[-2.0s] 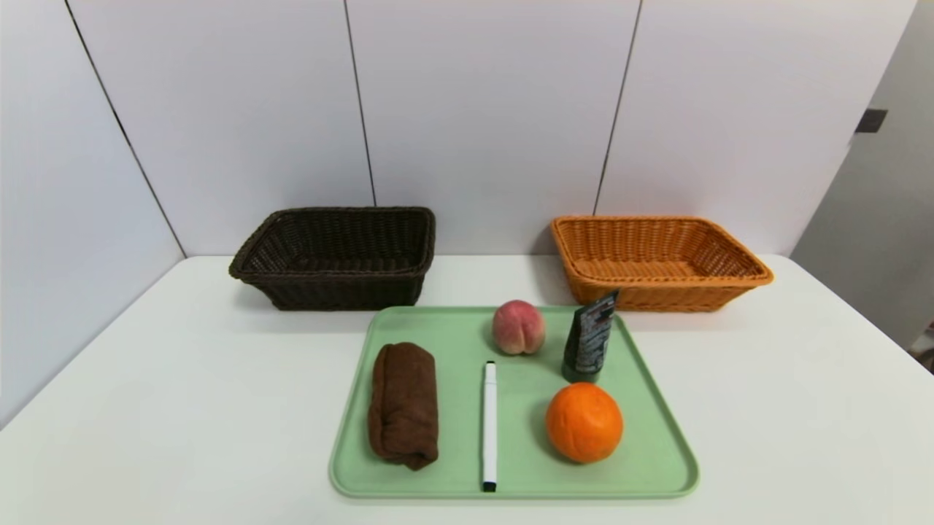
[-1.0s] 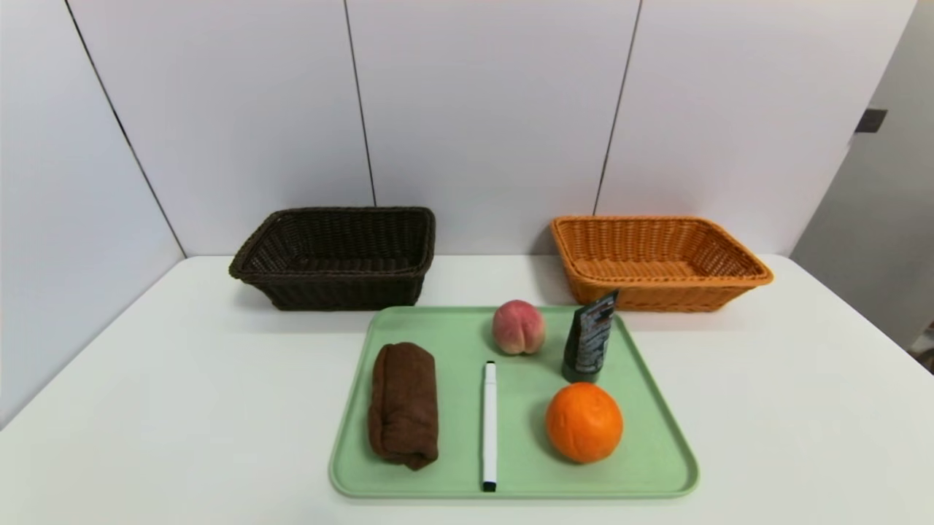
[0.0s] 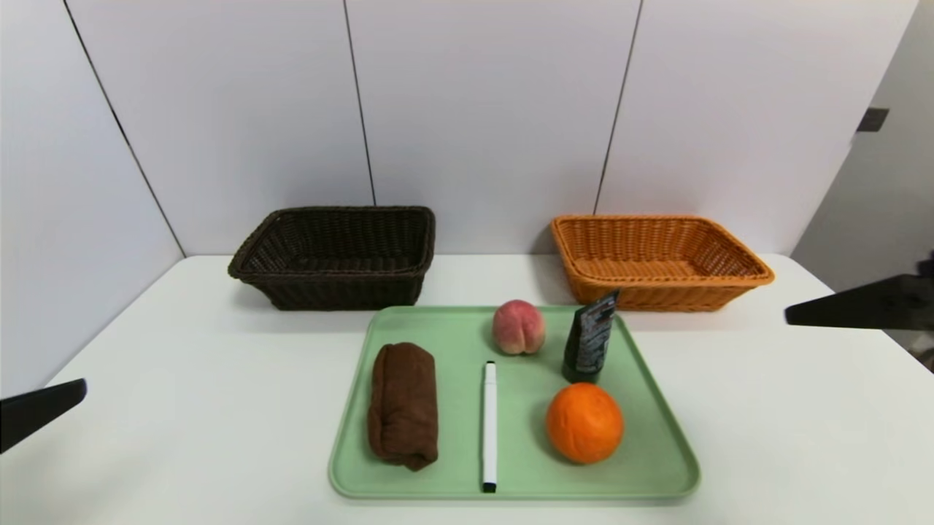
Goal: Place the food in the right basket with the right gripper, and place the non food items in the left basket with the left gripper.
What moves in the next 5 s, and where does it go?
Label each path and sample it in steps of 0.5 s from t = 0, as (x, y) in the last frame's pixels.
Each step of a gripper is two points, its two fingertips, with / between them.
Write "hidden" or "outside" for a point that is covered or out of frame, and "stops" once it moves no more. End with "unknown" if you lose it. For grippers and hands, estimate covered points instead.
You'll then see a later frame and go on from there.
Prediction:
orange fruit: (584, 423) (584, 423) (584, 423) (584, 423) (584, 423) (588, 424) (569, 389) (600, 282) (639, 165) (634, 218) (625, 251)
robot's left gripper: outside/(91, 372) (108, 289)/(198, 287) (187, 295)/(267, 285) (206, 288)/(284, 279) (207, 286)/(284, 276) (208, 284)/(285, 275) (209, 288)/(286, 279) (203, 288)/(282, 277) (217, 264)/(295, 251) (235, 260)/(312, 250) (267, 262)/(343, 255)
robot's right gripper: (775, 321)/(858, 325) (603, 379)/(696, 382) (545, 410)/(637, 405) (541, 421)/(630, 414) (543, 427)/(628, 421) (557, 426)/(614, 422) (535, 390)/(596, 387) (535, 197)/(589, 210) (619, 162)/(661, 179) (620, 218)/(655, 231) (613, 233)/(657, 248)

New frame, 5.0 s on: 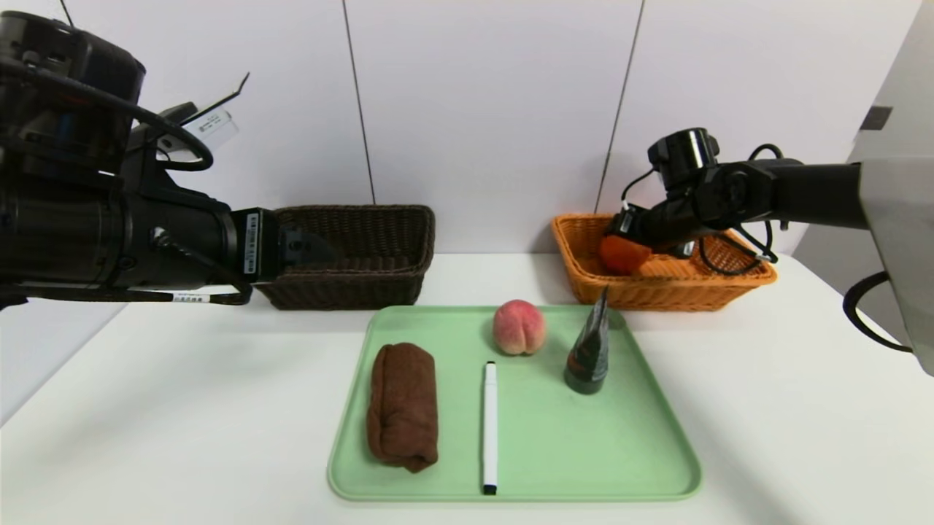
robot's left gripper: (267, 262)/(343, 255) (379, 260)/(460, 256) (503, 279)/(591, 282) (528, 286)/(623, 292) (557, 306)/(653, 313) (565, 317)/(654, 334) (569, 323)/(652, 343) (561, 316)/(638, 334) (571, 324)/(633, 340) (591, 333)/(609, 338) (599, 287)/(620, 291)
robot's right gripper: (613, 233)/(657, 248) (640, 181)/(698, 200) (737, 133)/(818, 158) (760, 154)/(846, 181) (753, 168)/(839, 194) (756, 178)/(843, 204) (757, 188)/(845, 215) (760, 198)/(848, 224) (761, 204)/(850, 229) (761, 213)/(851, 239) (761, 223)/(852, 249)

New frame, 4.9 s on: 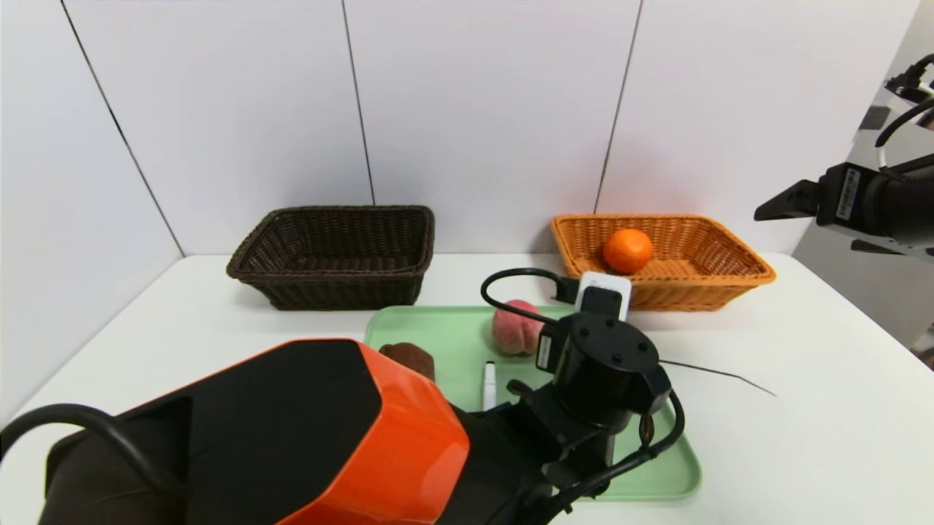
robot's left gripper: (595, 313)/(613, 318) (531, 171)/(552, 172) (342, 143)/(358, 141) (317, 207)/(330, 206) (311, 234)/(323, 233) (297, 220)/(332, 217) (252, 167)/(310, 163) (194, 257)/(267, 255) (130, 326)/(216, 326) (107, 362)/(198, 365) (109, 369)/(199, 372)
robot's right gripper: (761, 220)/(851, 246) (764, 228)/(855, 254) (756, 230)/(846, 255) (752, 237)/(843, 261) (751, 245)/(841, 268) (747, 254)/(837, 277) (703, 254)/(790, 278) (620, 271)/(705, 294) (521, 309)/(599, 316) (490, 329)/(560, 326) (479, 328)/(545, 325)

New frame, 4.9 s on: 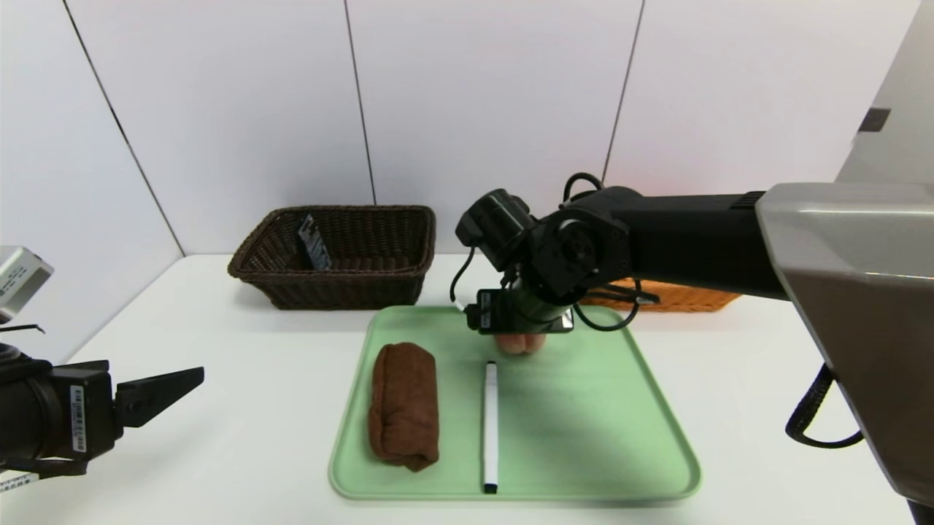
pink peach: (518, 327) (513, 327) (508, 317) (550, 245) (641, 187) (695, 197) (689, 227) (683, 258) (682, 265) (682, 265) hidden
robot's left gripper: (109, 368)/(199, 371) (107, 372)/(198, 376) (105, 370)/(195, 374) (98, 355)/(190, 358) (99, 343)/(190, 346) (101, 344)/(191, 347) (109, 343)/(198, 345) (109, 338)/(198, 340) (112, 307)/(200, 309) (110, 333)/(198, 337) (108, 340)/(196, 342)
robot's right gripper: (480, 327)/(547, 324) (476, 332)/(540, 328) (490, 328)/(534, 325) (499, 258)/(547, 260) (636, 163)/(681, 178) (675, 201)/(716, 218) (667, 232)/(706, 248) (661, 240)/(709, 259) (643, 203)/(701, 220) (580, 233)/(655, 244) (572, 315)/(657, 316)

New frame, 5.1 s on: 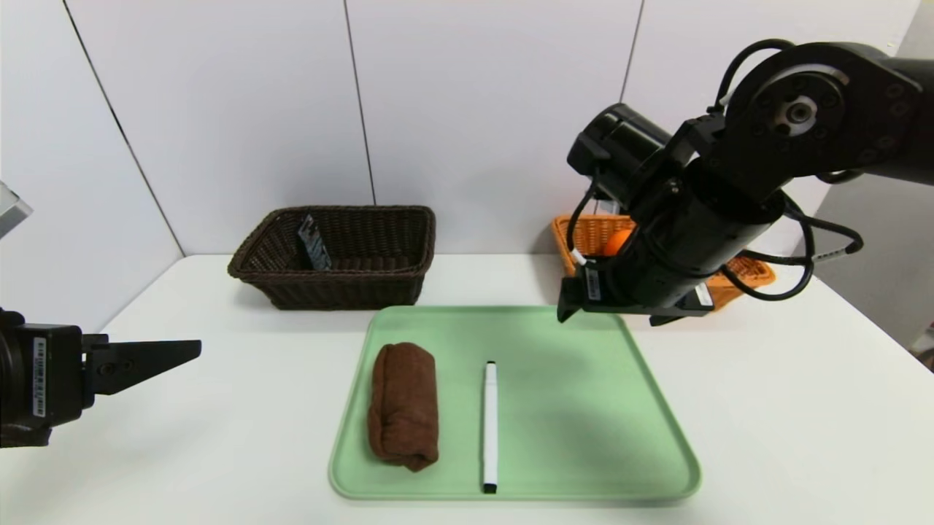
white marker pen: (490, 426) (490, 426) (490, 426) (490, 426) (490, 426) (503, 425) (518, 423) (505, 365) (453, 238) (406, 181) (403, 191)
robot's left gripper: (108, 341)/(196, 343) (114, 346)/(201, 349) (117, 353)/(204, 356) (118, 358)/(204, 362) (117, 357)/(204, 361) (116, 356)/(202, 360) (108, 353)/(195, 356) (104, 356)/(193, 360) (96, 361)/(187, 365) (96, 399)/(188, 405) (80, 416)/(177, 422)
robot's right gripper: (567, 321)/(652, 321) (519, 373)/(603, 366) (490, 413)/(572, 404) (480, 419)/(560, 410) (480, 425)/(559, 415) (496, 425)/(543, 419) (516, 425)/(523, 424) (509, 373)/(516, 372) (454, 232)/(460, 231) (389, 178)/(395, 177) (405, 202)/(410, 201)

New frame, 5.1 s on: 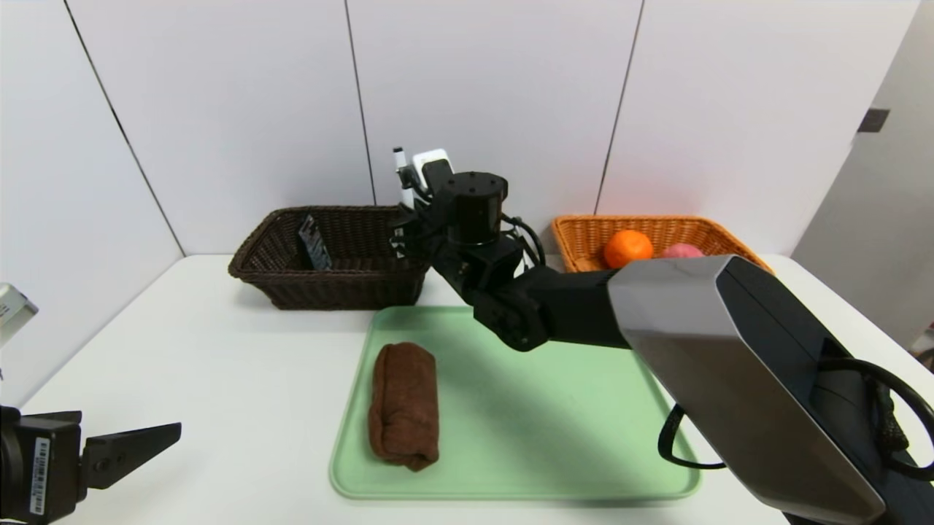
white marker pen: (409, 197) (413, 234) (414, 238) (414, 238) (414, 238) (414, 238) hidden hidden hidden hidden hidden
brown rolled towel: (403, 405) (403, 405) (403, 405) (403, 405) (403, 405) (403, 405) (403, 405) (403, 404) (407, 396) (405, 355) (385, 273)
robot's left gripper: (80, 418)/(177, 425) (80, 420)/(177, 427) (72, 377)/(170, 384) (124, 282)/(219, 285) (251, 303)/(350, 299) (345, 356)/(431, 347) (362, 380)/(441, 373) (367, 392)/(444, 384) (380, 402)/(435, 396) (409, 351)/(430, 347) (371, 232)/(392, 228)
robot's right gripper: (409, 204)/(414, 203) (394, 218)/(429, 208) (392, 167)/(448, 152) (471, 171)/(538, 161) (597, 273)/(676, 277) (656, 312)/(751, 326) stops

